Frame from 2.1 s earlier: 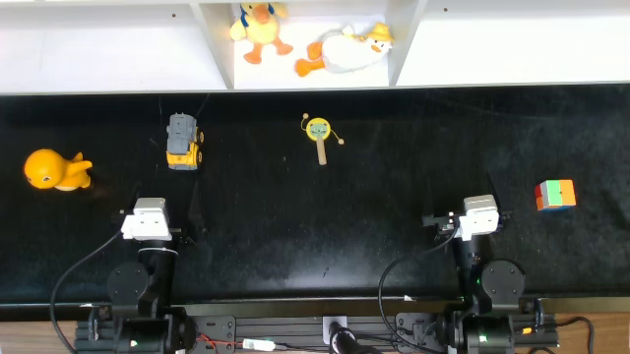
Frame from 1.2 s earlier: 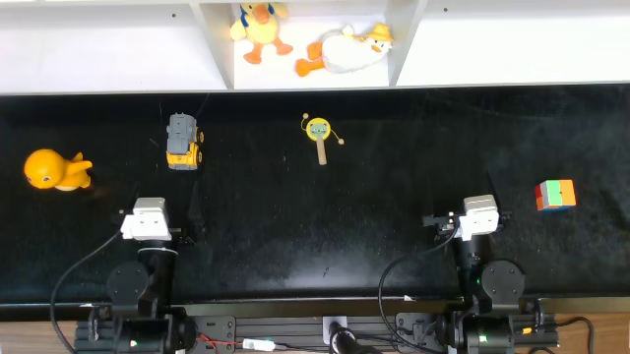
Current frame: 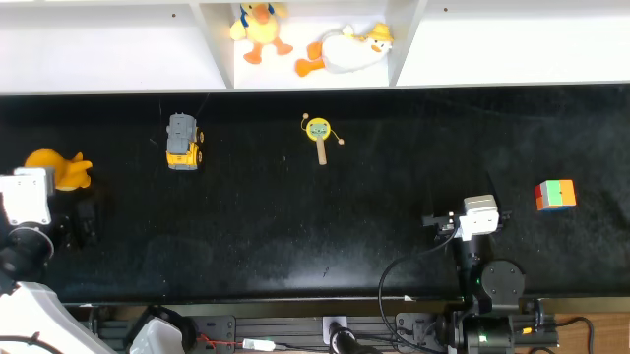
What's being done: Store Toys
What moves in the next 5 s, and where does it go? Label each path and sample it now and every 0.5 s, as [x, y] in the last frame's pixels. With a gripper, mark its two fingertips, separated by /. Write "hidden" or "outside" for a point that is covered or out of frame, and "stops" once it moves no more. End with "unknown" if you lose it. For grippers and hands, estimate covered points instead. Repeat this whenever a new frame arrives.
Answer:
orange dinosaur toy: [57, 171] [57, 171] [57, 171] [57, 171] [57, 175] [43, 163] [35, 118] [50, 81] [51, 67] [57, 65] [59, 61]
robot's left gripper: [48, 198]/[103, 196] [9, 207]/[62, 198] [15, 178]/[66, 175] [25, 169]/[74, 168] [45, 170]/[57, 169] [9, 164]/[16, 162] [24, 105]/[33, 103] [36, 80]/[44, 78] [33, 63]/[43, 60] [46, 64]/[56, 61] [40, 58]/[72, 50]

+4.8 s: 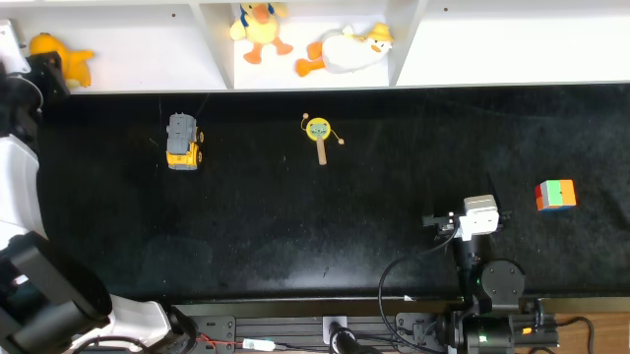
yellow and gray toy truck: [184, 142] [184, 142] [184, 142] [184, 142] [184, 142] [183, 142] [182, 142] [182, 147] [174, 132] [167, 88] [166, 65]
robot's left gripper: [48, 58]/[62, 55] [37, 60]/[85, 48] [38, 83]/[85, 68] [100, 159]/[145, 145] [153, 156]/[199, 154] [159, 148]/[203, 147] [170, 143]/[196, 144] [171, 147]/[195, 148] [162, 134]/[187, 135] [154, 87]/[179, 87] [154, 60]/[179, 60]

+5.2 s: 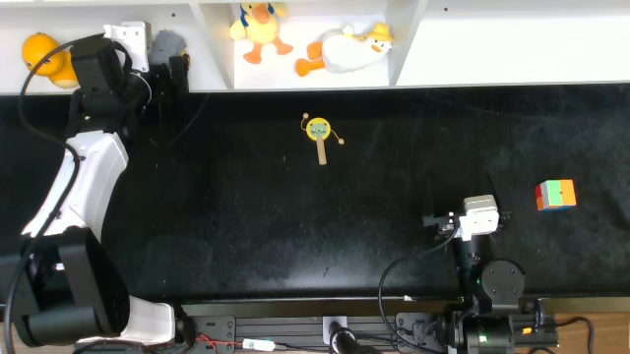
robot's left gripper: [142, 59]/[188, 59] [128, 109]/[179, 106] [126, 155]/[183, 156] [148, 181]/[199, 181] [153, 181]/[205, 183] stops
robot's right gripper: [430, 180]/[487, 171] [430, 180]/[487, 171] [430, 180]/[487, 171] [430, 180]/[487, 171] [430, 180]/[487, 171] [430, 180]/[487, 171] [430, 180]/[487, 171] [430, 180]/[487, 171] [421, 199]/[473, 184] [373, 173]/[422, 160] [330, 170]/[377, 163]

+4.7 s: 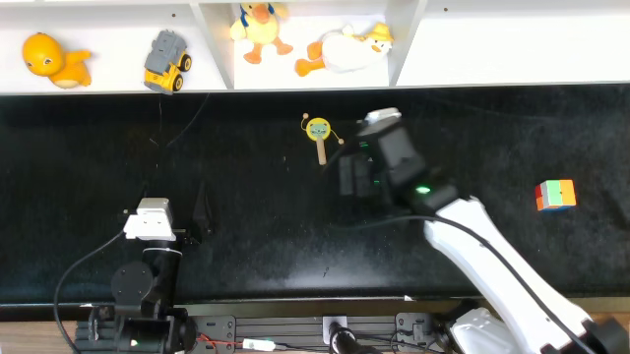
yellow rattle drum: [320, 136] [320, 136] [320, 136] [320, 136] [320, 136] hidden hidden [452, 84] [444, 50] [436, 46] [435, 46]
robot's right gripper: [347, 168]/[395, 157] [322, 172]/[368, 167] [309, 168]/[353, 164] [305, 156]/[343, 153] [320, 155]/[325, 154] [363, 158]/[368, 158] [432, 140]/[438, 140] [463, 113]/[469, 112] [446, 64]/[451, 63] [428, 66]/[449, 64] [434, 93]/[485, 88]

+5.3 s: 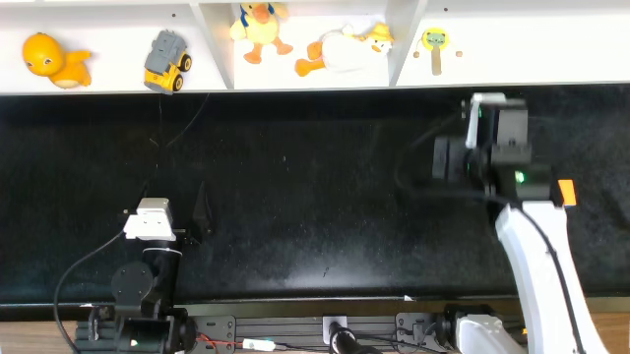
multicolored puzzle cube: [555, 195] [555, 195] [555, 195] [555, 195] [555, 195] [555, 195] [555, 195] [555, 195] [556, 195] [551, 177] [555, 127]
robot's right gripper: [446, 154]/[500, 151] [449, 166]/[504, 164] [449, 170]/[503, 166] [475, 197]/[528, 190] [524, 209]/[580, 209] [545, 214]/[600, 214] [537, 199]/[589, 201] [533, 199]/[580, 202] [545, 198]/[572, 200] [546, 181]/[573, 183] [547, 117]/[575, 118]

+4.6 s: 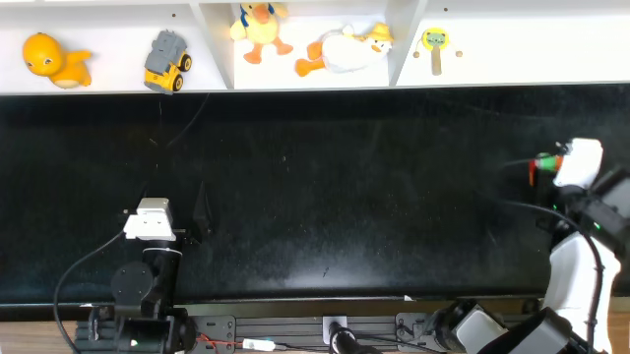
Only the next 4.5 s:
multicolored puzzle cube: [549, 172] [556, 116] [560, 65] [548, 49] [542, 51] stops
robot's right gripper: [538, 172]/[565, 174] [552, 106]/[579, 108] [550, 62]/[576, 64] [532, 51]/[570, 54] [526, 84]/[579, 90] [446, 157]/[496, 161] [439, 183]/[488, 186] [448, 175]/[504, 177] stops

